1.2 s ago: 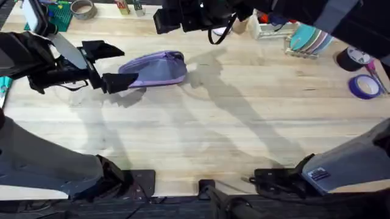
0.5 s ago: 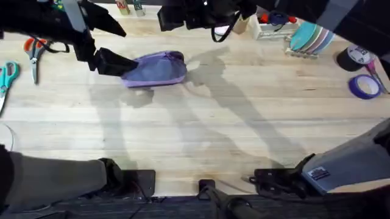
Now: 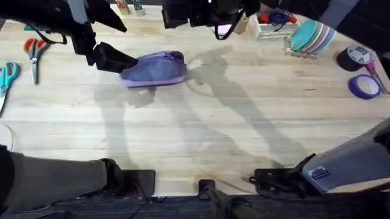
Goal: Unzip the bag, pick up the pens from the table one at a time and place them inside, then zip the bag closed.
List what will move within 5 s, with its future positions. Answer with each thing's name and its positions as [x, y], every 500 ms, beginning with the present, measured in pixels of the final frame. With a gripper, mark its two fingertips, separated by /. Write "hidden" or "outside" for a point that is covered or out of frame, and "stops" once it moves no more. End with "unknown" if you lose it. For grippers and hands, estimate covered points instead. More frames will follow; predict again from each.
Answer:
robot's left gripper: [127, 30]/[138, 58] [128, 31]/[138, 58] [149, 47]/[154, 69] [154, 58]/[155, 64] [154, 61]/[154, 61] stops
robot's right gripper: [176, 24]/[207, 21] [175, 22]/[206, 20] [177, 21]/[208, 19] [177, 21]/[208, 19] [186, 27]/[218, 22] [197, 44]/[231, 36] [192, 63]/[224, 59] [163, 69]/[195, 63] [154, 67]/[184, 63] [150, 66]/[177, 63] [155, 65]/[180, 63]

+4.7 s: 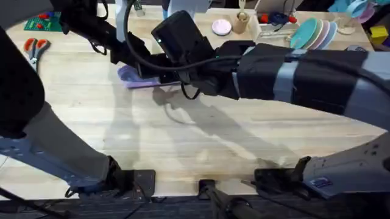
robot's right gripper: [150, 66]/[177, 63] [157, 61]/[181, 61] [160, 57]/[179, 59] [155, 59]/[173, 60] [161, 62]/[168, 62] [165, 62]/[165, 62] [167, 55]/[167, 55] [177, 51]/[177, 51] [197, 49]/[197, 49] [207, 54]/[209, 54] [207, 40]/[238, 41]

